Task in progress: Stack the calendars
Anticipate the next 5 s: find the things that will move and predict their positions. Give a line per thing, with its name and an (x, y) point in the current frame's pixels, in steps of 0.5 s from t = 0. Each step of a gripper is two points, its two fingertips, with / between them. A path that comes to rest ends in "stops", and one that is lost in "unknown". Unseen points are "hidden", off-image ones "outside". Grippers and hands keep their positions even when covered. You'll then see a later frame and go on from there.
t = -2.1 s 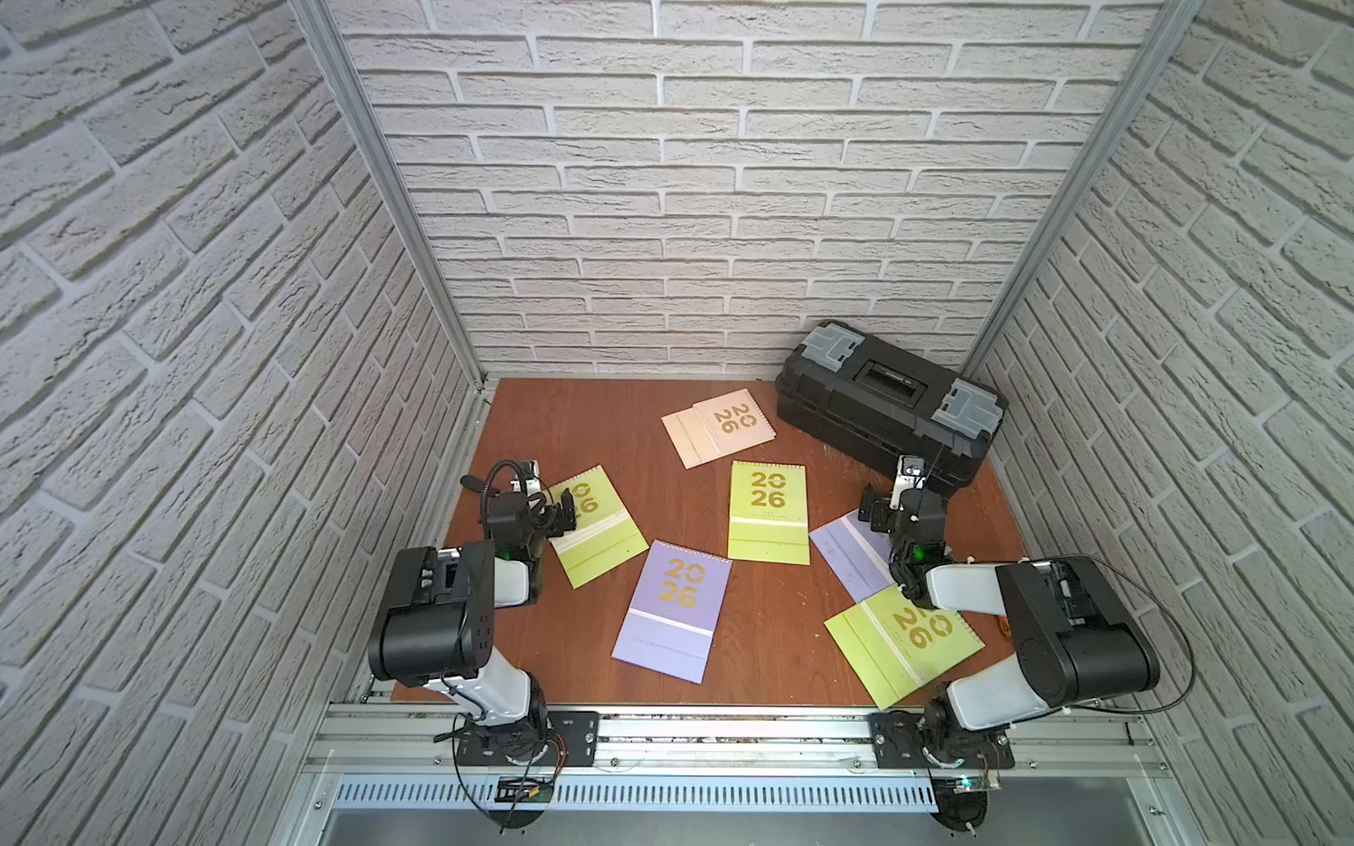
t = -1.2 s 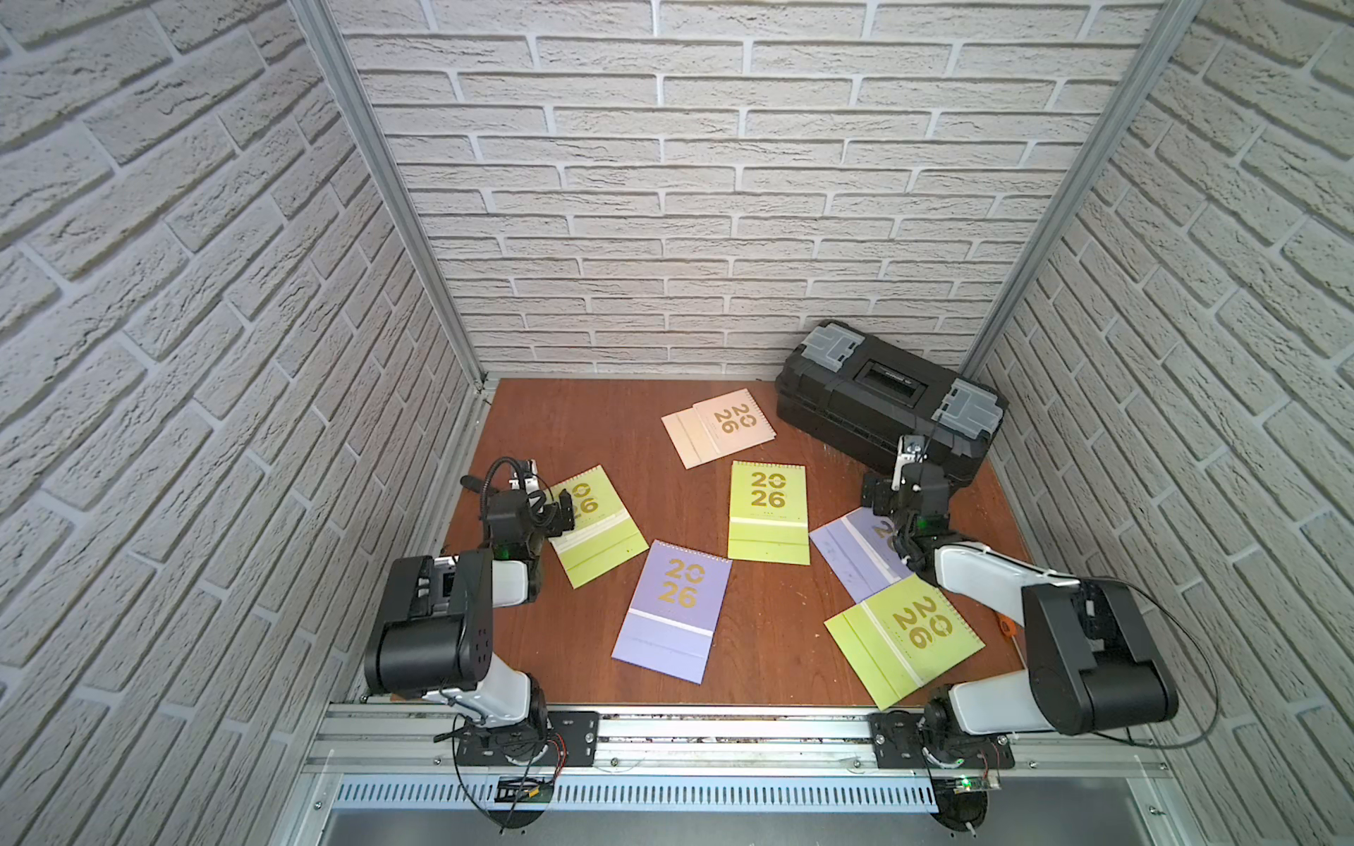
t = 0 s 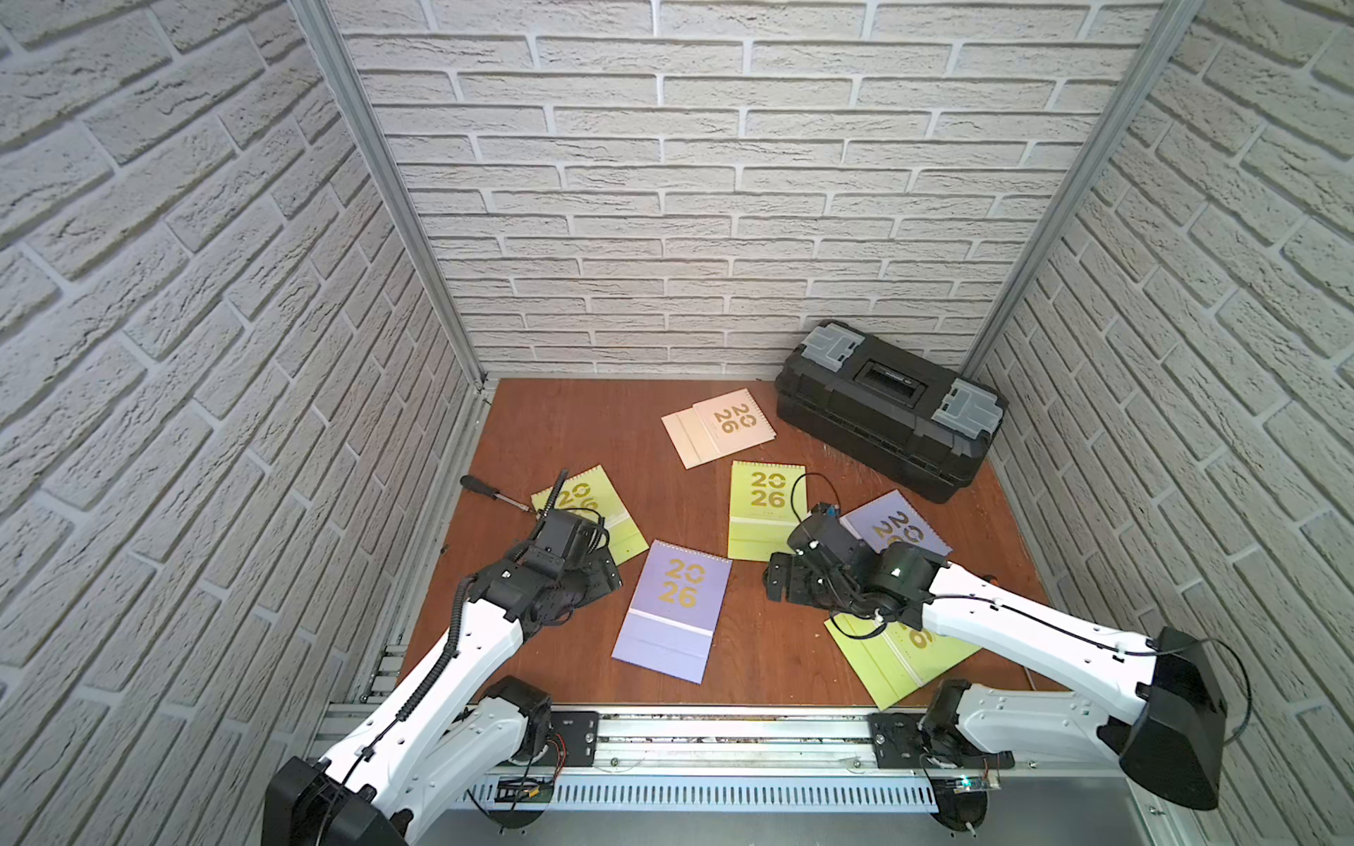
robot's left gripper: (572, 593)/(614, 570) (583, 606)/(610, 590) (595, 598)/(600, 595) (603, 593)/(604, 592) (611, 595)/(612, 595) (632, 596)/(633, 596) (637, 604)/(638, 603) (637, 614)/(639, 613) (622, 623)/(624, 623) (623, 565)/(625, 565) (666, 520)/(667, 520)
robot's right gripper: (765, 577)/(817, 587) (708, 587)/(759, 597) (698, 586)/(745, 599) (687, 582)/(733, 594) (680, 580)/(725, 592) (681, 577)/(726, 589) (684, 572)/(729, 583) (683, 571)/(728, 581) (689, 571)/(734, 580) (739, 524)/(784, 538) (779, 478)/(824, 494)

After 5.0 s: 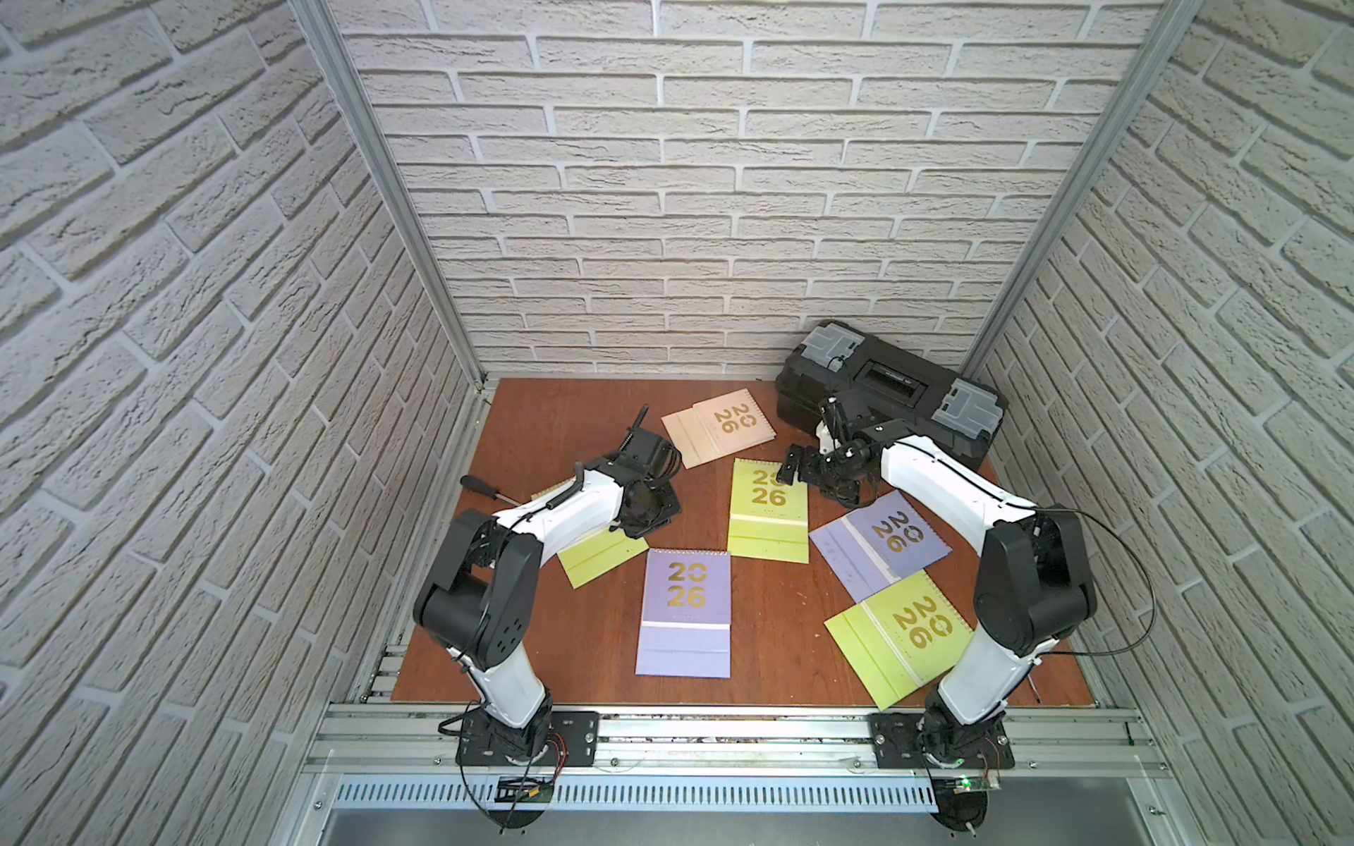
robot's left gripper: (666, 520)/(667, 520) (694, 505)/(695, 504) (717, 499)/(718, 499) (729, 500)/(730, 500) (734, 498)/(735, 497) (735, 496)/(736, 495) (735, 496)/(736, 495) (731, 495)/(732, 495) stops
robot's right gripper: (779, 478)/(824, 494) (777, 484)/(821, 500) (778, 487)/(821, 503) (776, 500)/(818, 516) (770, 496)/(810, 514) (772, 491)/(808, 512) (779, 471)/(809, 494) (785, 463)/(803, 477) stops

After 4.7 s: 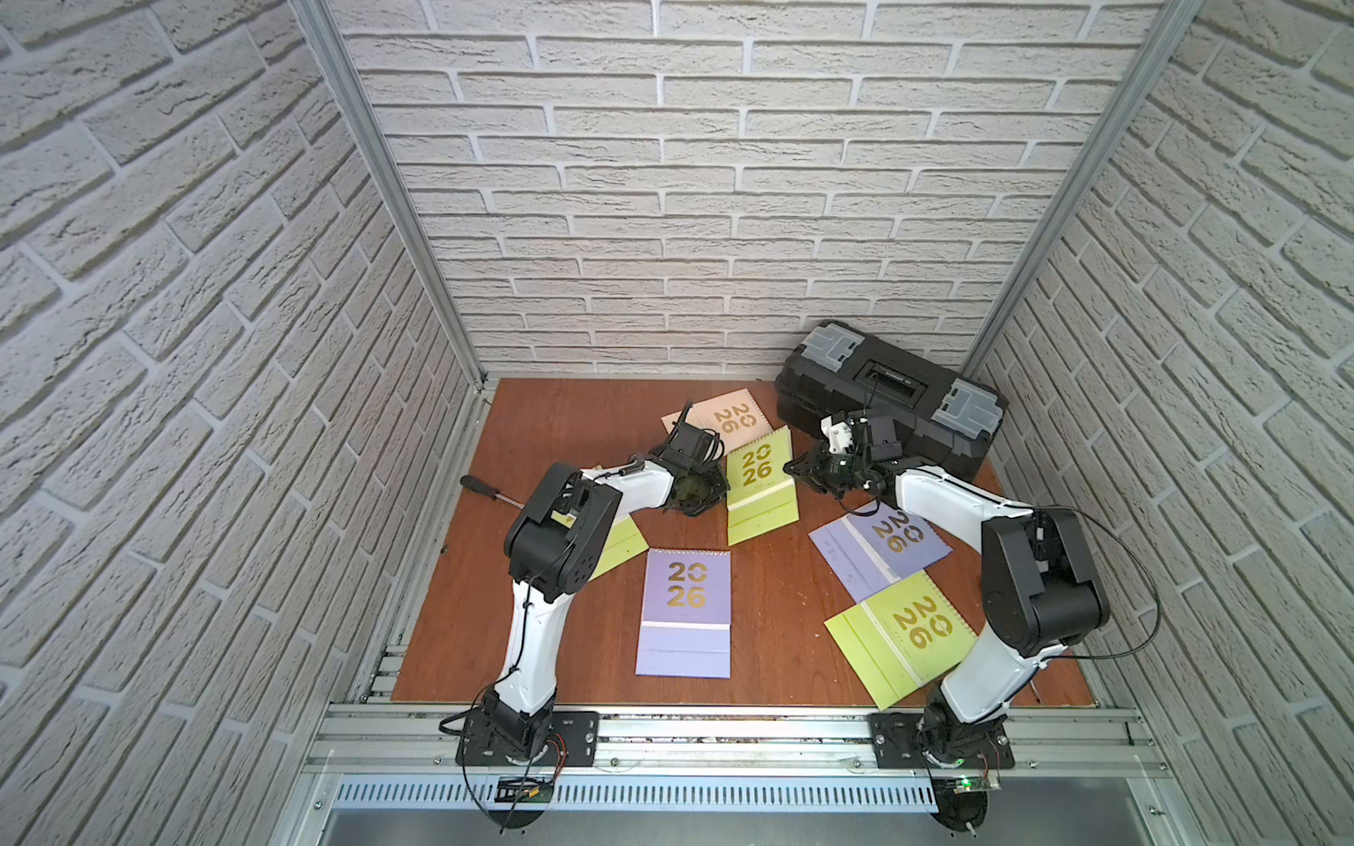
yellow-green 2026 calendar: (762, 486) (773, 490) (776, 508) (761, 542) (743, 572) (720, 588) (697, 600) (684, 597) stops
robot's left gripper: (726, 497)/(727, 496) (718, 489)/(719, 488) (707, 499)/(708, 499) (688, 522)/(689, 521) (656, 556)/(657, 555) (640, 581)/(641, 580) (632, 596)/(633, 596) (629, 605)/(630, 604) stops
robot's right gripper: (785, 467)/(788, 470) (797, 472)/(801, 475) (804, 492)/(808, 495) (792, 522)/(795, 524) (770, 558)/(773, 560) (751, 580)/(755, 582) (724, 589)/(727, 591) stops

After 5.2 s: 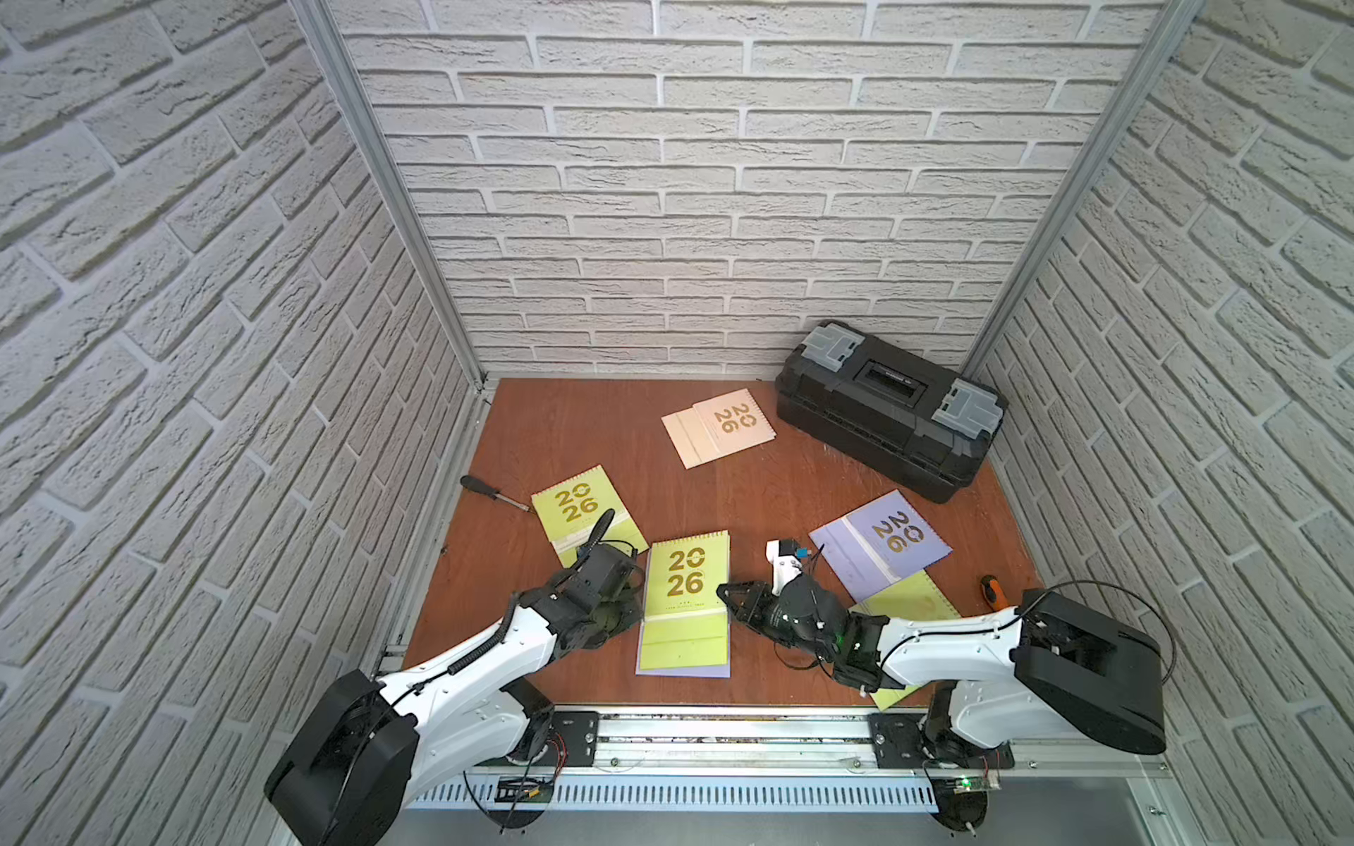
robot's left gripper: (630, 611)/(631, 610) (630, 612)/(631, 612) (630, 612)/(631, 611) (632, 610)/(633, 609) (652, 563)/(654, 562) (712, 541)/(713, 540) (782, 531)/(784, 530) (828, 548)/(829, 547) (845, 557)/(847, 557) (861, 565)/(862, 564) (870, 576)/(871, 576)
robot's right gripper: (718, 591)/(722, 593) (721, 596)/(727, 600) (723, 589)/(735, 594) (759, 578)/(774, 583) (833, 559)/(870, 588) (882, 561)/(920, 605) (930, 568)/(971, 619) (937, 598)/(975, 652) (932, 611)/(967, 666) (926, 621)/(960, 676) (925, 621)/(959, 676)

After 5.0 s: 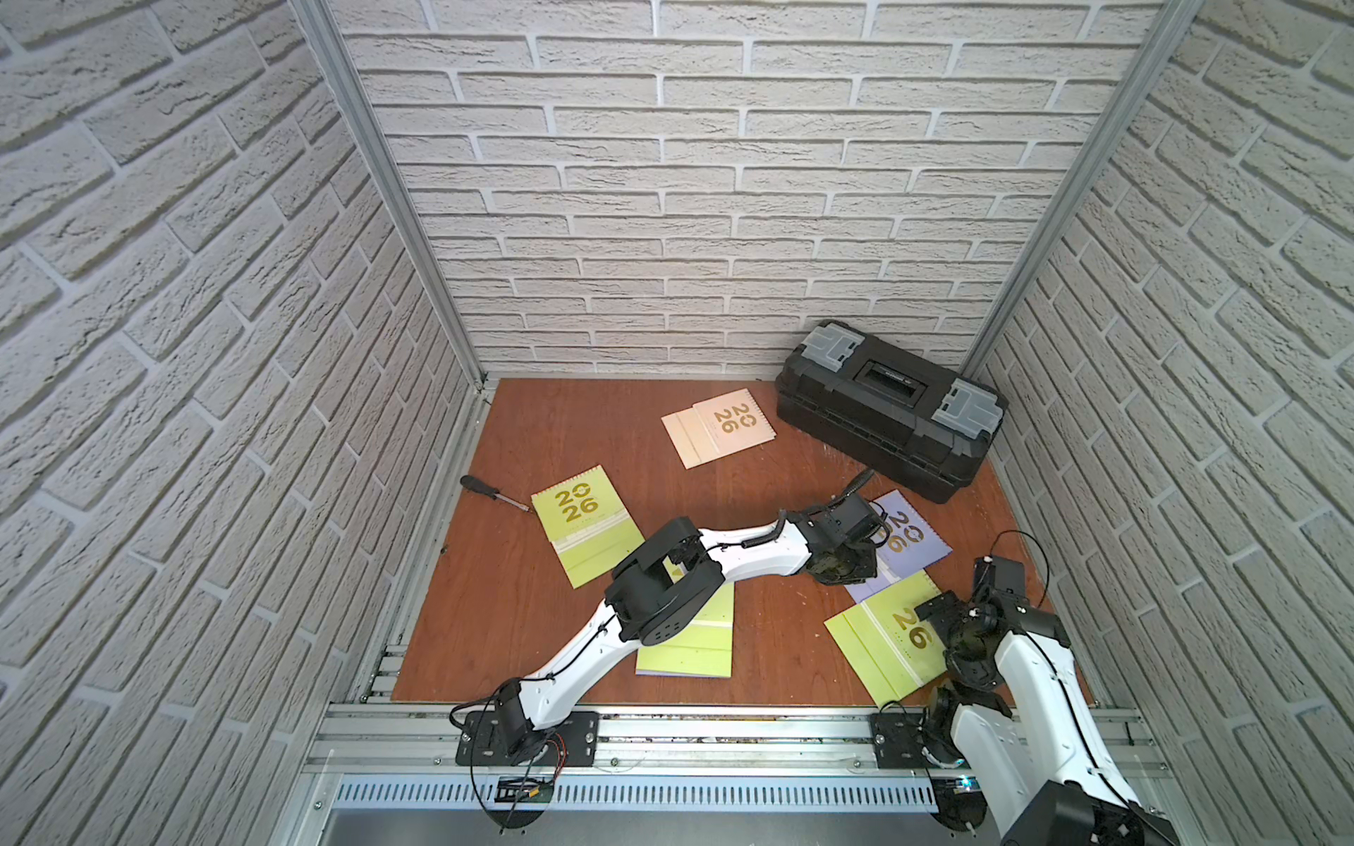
yellow-green 2026 calendar: (903, 639) (903, 639) (899, 630) (895, 620) (890, 613) (884, 605) (885, 596) (888, 592) (901, 586) (897, 575) (844, 554)
robot's left gripper: (870, 576)/(871, 576) (881, 589)/(882, 589) (886, 586)/(888, 586) (882, 578)/(883, 577) (880, 575)/(881, 574) (875, 572)/(876, 571) (872, 569)/(873, 568) (866, 567)/(868, 567) (859, 552)/(861, 551) (831, 537)/(832, 536) (776, 507)/(777, 507)
robot's right gripper: (925, 621)/(959, 676) (923, 616)/(956, 672) (920, 604)/(948, 659) (923, 585)/(949, 638) (923, 591)/(941, 630) (923, 602)/(933, 625) (928, 590)/(931, 598) (930, 585)/(933, 591) (942, 581)/(944, 587) (937, 570)/(939, 576) (885, 541)/(888, 546)

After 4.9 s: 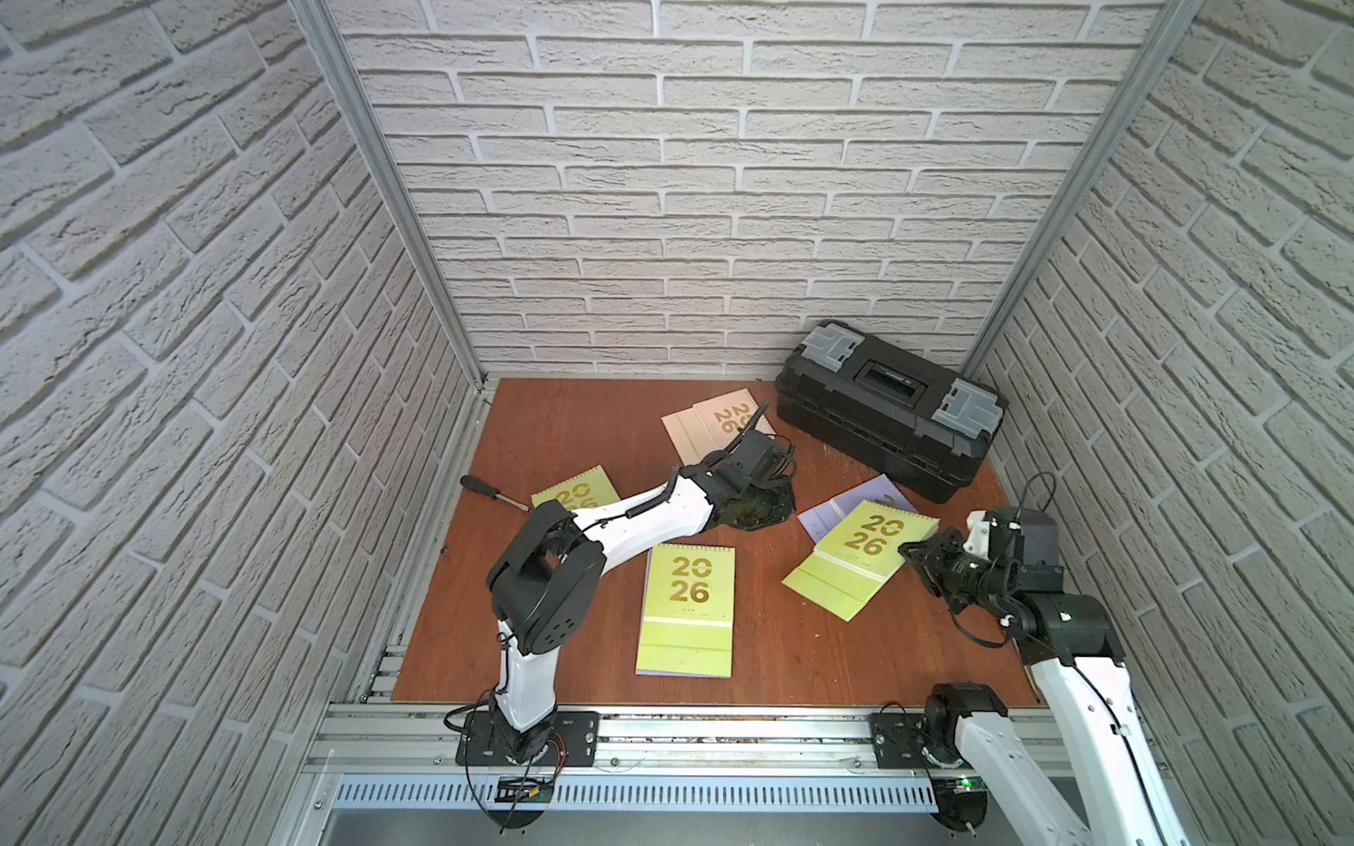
yellow-green 2026 calendar: (861, 558) (798, 548) (736, 559) (701, 578) (693, 596) (689, 602) stops
robot's left gripper: (792, 510)/(793, 510) (720, 510)/(721, 509) (653, 530)/(654, 530) (635, 555)/(637, 554) (629, 579)/(630, 578) (626, 590)/(627, 590) (628, 593)/(629, 593) stops
robot's right gripper: (902, 547)/(905, 553) (833, 524)/(837, 528) (761, 527)/(764, 530) (734, 553)/(736, 556) (726, 572)/(728, 575) (722, 573)/(725, 575) (722, 576)/(725, 578) (723, 579)/(727, 581) (723, 581)/(729, 585) (723, 578)/(731, 584) (728, 578)/(740, 583)

